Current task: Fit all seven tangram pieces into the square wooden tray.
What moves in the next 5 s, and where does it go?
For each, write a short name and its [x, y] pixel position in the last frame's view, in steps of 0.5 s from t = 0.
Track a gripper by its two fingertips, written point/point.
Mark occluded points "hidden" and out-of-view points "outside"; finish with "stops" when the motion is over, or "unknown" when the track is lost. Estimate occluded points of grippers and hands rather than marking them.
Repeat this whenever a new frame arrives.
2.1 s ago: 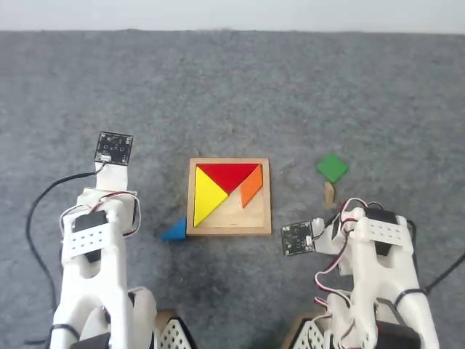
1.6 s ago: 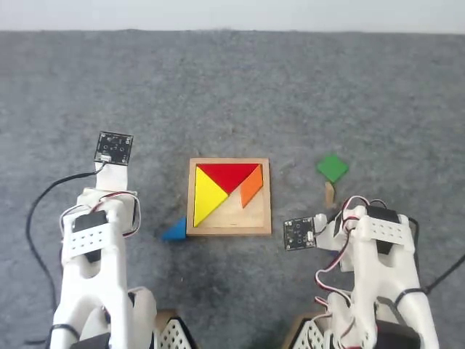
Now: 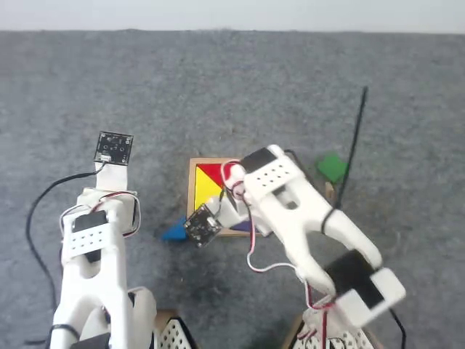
purple triangle: [245, 225] [237, 219] [239, 218] [241, 217] [243, 217] [247, 217] [250, 217] stops
right gripper: [251, 228]/[242, 214] [245, 221]/[234, 209] [249, 218]/[235, 203] [246, 211]/[236, 193] [240, 212]/[234, 193] [242, 205]/[238, 186] [245, 193]/[245, 175] [245, 195]/[251, 175] [247, 200]/[257, 174] [248, 203]/[256, 166] [249, 206]/[255, 157]

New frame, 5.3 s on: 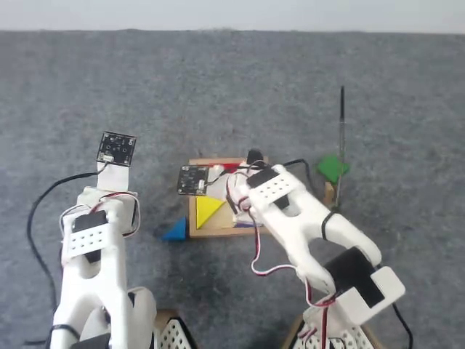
square wooden tray: [230, 196] [237, 186] [243, 178] [243, 178] [243, 178] [243, 178] [244, 178] stops
purple triangle: [253, 217] [264, 196] [273, 178] [273, 178] hidden hidden hidden hidden hidden [279, 180] [279, 180]
orange parallelogram: hidden hidden hidden [254, 168] [254, 168] [254, 168] hidden hidden hidden [255, 182] hidden
right gripper: [250, 207]/[254, 152] [258, 183]/[268, 126] [265, 157]/[281, 99] [266, 145]/[282, 88] [259, 193]/[263, 140] [258, 197]/[257, 147] [262, 199]/[254, 163] [267, 201]/[259, 171] [266, 199]/[258, 171] [259, 192]/[254, 171] [256, 195]/[251, 174]

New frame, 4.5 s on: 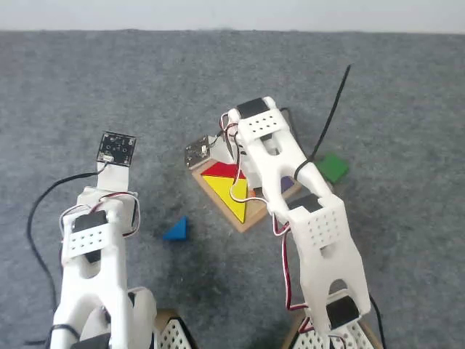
square wooden tray: [246, 181] [246, 181] [246, 182] [246, 182] [248, 186] [249, 190] [250, 195] [252, 201] [255, 207] [254, 210] [244, 215]
purple triangle: [279, 180] [279, 180] [279, 180] [279, 180] hidden hidden hidden hidden [287, 216] [285, 218] [273, 228]
orange parallelogram: [255, 182] hidden [254, 201] [254, 201] [254, 207] [254, 212] [254, 217] [255, 224] [257, 231] [256, 234] [244, 239]
right gripper: [259, 192]/[254, 171] [256, 195]/[251, 174] [252, 193]/[248, 173] [256, 197]/[250, 176] [255, 206]/[249, 185] [254, 215]/[248, 194] [254, 219]/[250, 198] [263, 204]/[259, 185] [271, 190]/[268, 172] [268, 189]/[265, 173] [266, 181]/[267, 169]

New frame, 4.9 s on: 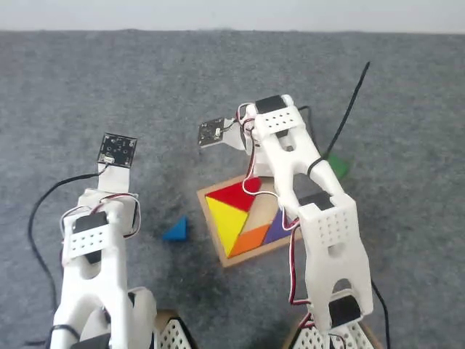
square wooden tray: [248, 216] [231, 209] [223, 178] [217, 180] [219, 169] [214, 169] stops
purple triangle: [278, 228] [254, 230] [224, 204] [212, 206] [204, 194] [197, 193] stops
orange parallelogram: [249, 241] [221, 232] [199, 187] [192, 186] [192, 169] [187, 167] stops
blue triangle: [177, 231] [177, 231] [163, 227] [163, 227] [163, 227] [163, 227] [163, 227] [163, 227] [163, 227] hidden hidden
left gripper: [106, 227]/[116, 228] [106, 227]/[116, 228] [106, 227]/[116, 228] [106, 227]/[116, 228] [106, 227]/[116, 228] [106, 227]/[116, 228] [106, 227]/[116, 229] [112, 228]/[124, 231] [130, 228]/[150, 237] [148, 228]/[174, 243] [150, 226]/[177, 241]
right gripper: [267, 182]/[267, 169] [260, 178]/[267, 169] [262, 173]/[273, 165] [255, 180]/[265, 174] [249, 180]/[263, 178] [233, 189]/[246, 184] [236, 181]/[250, 176] [290, 160]/[308, 157] [326, 169]/[350, 167] [325, 185]/[352, 180] [324, 191]/[352, 183]

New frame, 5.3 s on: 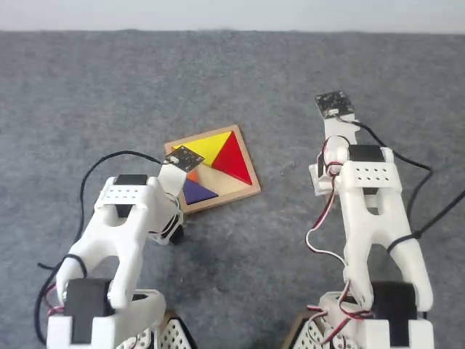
tan triangle: [329, 195] [326, 196] [324, 197] [322, 198] hidden [322, 196] [320, 193] [320, 193] [317, 193] [290, 180] [261, 179]
left gripper: [151, 225]/[179, 239] [151, 225]/[177, 238] [150, 225]/[174, 238] [149, 225]/[172, 237] [149, 225]/[171, 236] [149, 225]/[171, 236] [149, 225]/[171, 236] [149, 225]/[171, 236] [149, 225]/[171, 236] [148, 225]/[169, 236] [146, 225]/[165, 236]
right gripper: [324, 194]/[352, 185] [323, 194]/[351, 183] [323, 195]/[349, 181] [319, 195]/[344, 178] [311, 196]/[336, 178] [309, 198]/[336, 186] [304, 188]/[335, 186] [306, 189]/[333, 190] [304, 190]/[326, 193] [277, 176]/[299, 180] [248, 174]/[269, 180]

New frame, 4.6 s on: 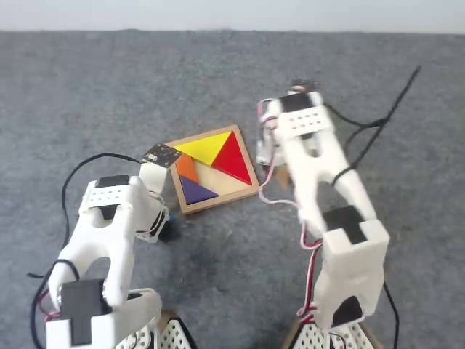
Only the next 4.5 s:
tan triangle: [284, 177] [255, 179] [238, 182] [238, 183] [238, 183] [238, 183] hidden hidden hidden [238, 185]
left gripper: [147, 225]/[169, 236] [146, 226]/[164, 236] [145, 226]/[161, 236] [145, 226]/[161, 236] [144, 226]/[161, 236] [143, 226]/[159, 235] [138, 228]/[151, 235] stops
right gripper: [270, 172]/[292, 177] [243, 174]/[263, 181] [225, 172]/[247, 181] [223, 165]/[248, 174] [240, 148]/[260, 141] [261, 194]/[257, 169] [239, 197]/[256, 182] [243, 206]/[257, 191] [230, 202]/[244, 189] [242, 186]/[256, 174]

